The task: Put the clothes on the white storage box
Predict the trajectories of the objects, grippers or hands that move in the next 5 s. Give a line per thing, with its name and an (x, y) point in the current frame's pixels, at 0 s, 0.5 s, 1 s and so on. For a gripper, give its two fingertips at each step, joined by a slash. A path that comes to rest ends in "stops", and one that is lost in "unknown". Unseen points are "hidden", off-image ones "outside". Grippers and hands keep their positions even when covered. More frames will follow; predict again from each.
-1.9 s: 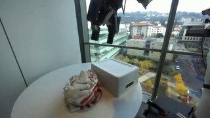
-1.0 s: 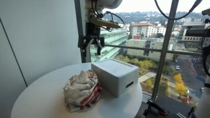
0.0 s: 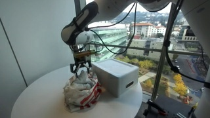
off-white towel: (82, 82) (82, 82) (82, 81) (83, 74) (83, 68) (96, 52) (110, 46) (112, 54) (108, 61) (109, 64) (110, 65)
gripper: (89, 73)/(78, 77) (85, 75)/(78, 77) (82, 74)/(81, 74) (83, 70)/(83, 70) (85, 45)/(84, 45) (96, 19)/(96, 19) (111, 3)/(111, 3) (108, 27)/(107, 27) (102, 45)/(101, 44) (99, 53)/(99, 53) (108, 57)/(108, 58)

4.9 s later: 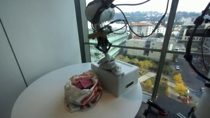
pale pink garment: (83, 79) (83, 79) (83, 79) (83, 79) (83, 79) (83, 79) (83, 79) (82, 73) (85, 58) (99, 41) (106, 51)
gripper: (107, 56)/(107, 56) (109, 69)/(109, 69) (111, 61)/(105, 62) (99, 55)/(87, 55) (92, 70)/(81, 71) (92, 77)/(82, 77) (86, 78)/(83, 78) (82, 68)/(81, 68) (84, 42)/(83, 41) (100, 20)/(98, 19) (108, 35)/(107, 35)

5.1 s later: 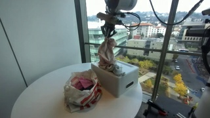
pale pink garment: (107, 53) (104, 62) (103, 62) (103, 61) stops
dark navy garment: (85, 90) (85, 90) (85, 90) (85, 90) (85, 90) hidden hidden (82, 92) (80, 85) (83, 68) (91, 55)
magenta cloth: (85, 83) (85, 83) (85, 83) (85, 83) (85, 83) hidden hidden (84, 85) (84, 73) (89, 47) (92, 32)
gripper: (107, 39)/(106, 39) (105, 61)/(103, 61) (107, 45)/(101, 43) (93, 44)/(80, 41) (91, 69)/(78, 68) (92, 85)/(80, 86) (89, 90)/(80, 92) (85, 90)/(82, 91) (83, 78)/(80, 78) (82, 55)/(79, 54) (91, 27)/(88, 25)

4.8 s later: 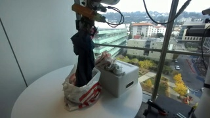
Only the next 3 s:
dark navy garment: (84, 58) (102, 51) (120, 44) (132, 40) (121, 54) (118, 65) (119, 68)
magenta cloth: (92, 32) hidden hidden hidden (129, 27) (121, 49) (121, 57)
gripper: (86, 38)/(83, 37) (104, 11)/(101, 9) outside outside (116, 32)/(114, 31) (112, 55)/(110, 54) (114, 63)/(112, 62)

